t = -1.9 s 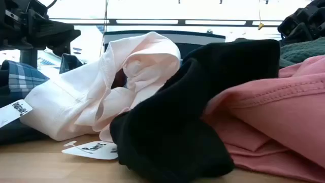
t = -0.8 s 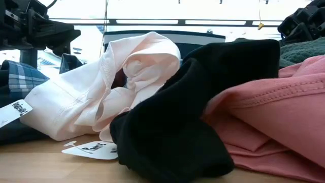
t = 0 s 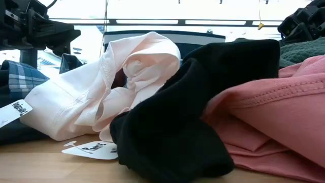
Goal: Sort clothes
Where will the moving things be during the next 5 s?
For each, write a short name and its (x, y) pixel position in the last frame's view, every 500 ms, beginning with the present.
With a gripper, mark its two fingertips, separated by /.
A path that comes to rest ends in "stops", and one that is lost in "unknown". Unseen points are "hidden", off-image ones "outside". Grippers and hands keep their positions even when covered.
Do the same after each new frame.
maroon sock: (114, 87) (114, 87) (114, 87) (114, 87) (114, 87) (114, 87) (114, 87) (114, 87) (116, 82) (122, 57) (129, 32)
robot's left gripper: (80, 34)/(73, 29) (80, 34)/(73, 29) (80, 34)/(73, 29) (80, 34)/(73, 29) (80, 34)/(73, 29) (83, 37)/(78, 32) (98, 40)/(93, 36) (100, 60)/(96, 54) (107, 82)/(106, 82) (113, 35)/(113, 35) outside

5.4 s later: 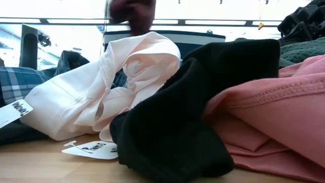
maroon sock: (135, 11) (147, 14) (155, 15) hidden hidden hidden hidden hidden hidden hidden hidden
pale pink underwear: (106, 90) (106, 90) (106, 90) (106, 90) (106, 90) (104, 92) (99, 95) (93, 108) (108, 68) (134, 41) (159, 20)
robot's left gripper: outside outside (156, 8)/(157, 7) (146, 50)/(152, 47) (149, 20)/(154, 15) outside (136, 32)/(142, 21) (130, 81)/(132, 80) outside outside outside

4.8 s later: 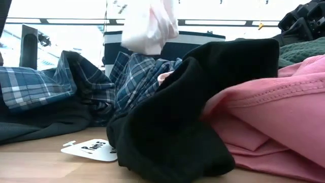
pale pink underwear: (150, 24) (171, 16) (155, 20) hidden hidden hidden hidden hidden hidden hidden hidden
green knit garment: (287, 64) (287, 64) (287, 64) (287, 64) (287, 64) (287, 64) (287, 64) (287, 64) (287, 64) (288, 62) (287, 53)
black sock: (187, 111) (187, 111) (187, 111) (187, 111) (187, 111) (187, 111) (187, 111) (187, 111) (187, 111) (184, 110) (178, 110)
robot's left gripper: outside outside (156, 2)/(156, 2) (170, 35)/(170, 35) (165, 46)/(168, 44) (158, 2)/outside outside (119, 29)/(118, 23) (116, 49)/(114, 44) (117, 46)/(115, 39) (118, 44)/(116, 36)
robot's right gripper: (266, 41)/(255, 53) (266, 41)/(255, 53) (265, 40)/(255, 52) (265, 40)/(255, 52) (265, 40)/(255, 52) (265, 40)/(255, 52) (265, 35)/(254, 48) (262, 28)/(253, 43) (273, 16)/(267, 34) (301, 49)/(293, 59) (279, 56)/(278, 57)

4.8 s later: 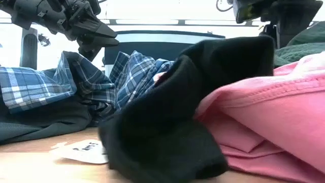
green knit garment: (289, 60) (283, 43) (230, 32) (192, 18) (162, 14) hidden hidden hidden hidden hidden hidden
robot's left gripper: (118, 43)/(116, 36) (118, 43)/(117, 35) (122, 34)/(120, 26) (126, 25)/(125, 17) (127, 26)/(125, 19) stops
robot's right gripper: (287, 55)/(281, 63) (261, 17)/(261, 17) outside outside outside (176, 47)/(179, 49) (183, 30)/(187, 35) outside outside/(233, 7) (243, 19)/(237, 29) (224, 52)/(218, 58)

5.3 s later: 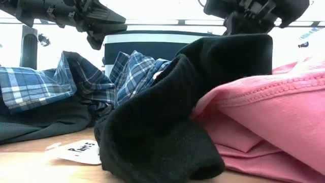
teal sock: hidden hidden hidden hidden hidden hidden hidden (141, 18) (163, 15) hidden hidden
robot's left gripper: (127, 28)/(126, 21) (127, 28)/(125, 22) (126, 29)/(125, 23) (125, 33)/(124, 27) stops
robot's right gripper: (214, 67)/(209, 71) (203, 77)/(203, 77) (203, 68)/(203, 68) (203, 68)/(203, 68) (206, 66)/(206, 66) (204, 65)/(204, 65) (180, 34)/(180, 34) outside (169, 6)/(170, 6) (184, 37)/(187, 40) (196, 22)/(200, 27)

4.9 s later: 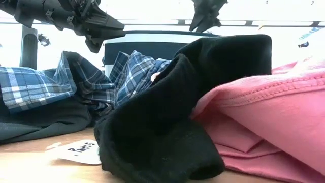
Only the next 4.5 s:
blue plaid garment: (94, 86) (94, 86) (94, 86) (94, 87) (94, 88) (104, 70) (121, 41) (160, 26) (170, 13) (176, 15)
robot's left gripper: (125, 34)/(124, 28) (125, 34)/(124, 28) (125, 34)/(124, 28) (123, 32)/(121, 26) (121, 32)/(119, 25) (122, 31)/(120, 24) (123, 28)/(120, 22) (122, 29)/(120, 23) (122, 30)/(120, 23) (122, 32)/(120, 26)
robot's right gripper: (192, 27)/(196, 32) (205, 2)/(207, 11) (181, 19)/(183, 30) (150, 72)/(155, 76) (151, 113)/(152, 113) (176, 26)/(176, 26) outside outside outside outside

